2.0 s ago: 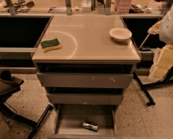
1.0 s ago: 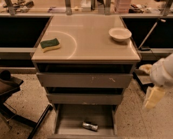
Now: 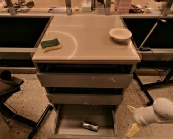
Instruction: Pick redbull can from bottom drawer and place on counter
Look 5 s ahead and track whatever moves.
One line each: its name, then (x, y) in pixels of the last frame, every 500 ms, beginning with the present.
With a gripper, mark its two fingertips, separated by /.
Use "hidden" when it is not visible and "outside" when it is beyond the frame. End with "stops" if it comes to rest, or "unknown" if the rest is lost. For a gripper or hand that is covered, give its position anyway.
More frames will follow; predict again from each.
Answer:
robot gripper: (126, 137)/(128, 107) (120, 138)/(121, 111) (113, 138)/(115, 116) (108, 133)/(114, 112) (103, 127)/(113, 108) (99, 125)/(111, 106) (97, 128)/(109, 108) (91, 135)/(101, 113) (84, 135)/(94, 114) (80, 131)/(92, 113) (80, 128)/(93, 111)

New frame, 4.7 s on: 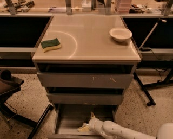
robot gripper: (78, 130)/(91, 112) (80, 128)/(94, 111) (82, 125)/(97, 110) (85, 123)/(101, 108) (88, 124)/(103, 107) (89, 126)/(102, 108) (88, 127)/(100, 108) (85, 128)/(96, 109) (85, 131)/(94, 111) (85, 133)/(92, 113) (85, 130)/(91, 115)

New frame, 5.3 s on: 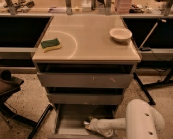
silver and blue Red Bull can: (91, 125) (91, 124) (90, 123) (89, 122) (88, 121) (92, 119) (96, 114) (105, 99) (109, 87) (111, 84) (117, 61)
robot gripper: (85, 128)/(89, 117) (86, 126)/(89, 118) (85, 125)/(89, 118) (85, 124)/(89, 117) (84, 124)/(88, 116) (88, 121)/(93, 114) (91, 116)/(97, 110) (99, 101)/(107, 95) (104, 89)/(111, 83) (105, 86)/(113, 80) (110, 64)/(120, 56)

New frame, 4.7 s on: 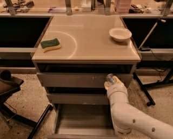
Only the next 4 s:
silver and blue Red Bull can: (112, 81) (119, 51) (124, 17) hidden hidden (107, 36) stops
white bowl: (121, 34) (121, 34) hidden hidden hidden (123, 34) stops
robot gripper: (106, 83)/(114, 77) (112, 54)/(122, 45) (116, 18)/(125, 9) (108, 19)/(116, 12) (104, 28)/(111, 22) (102, 37)/(109, 30) (102, 37)/(109, 30) (101, 38)/(110, 29) (99, 43)/(112, 26)

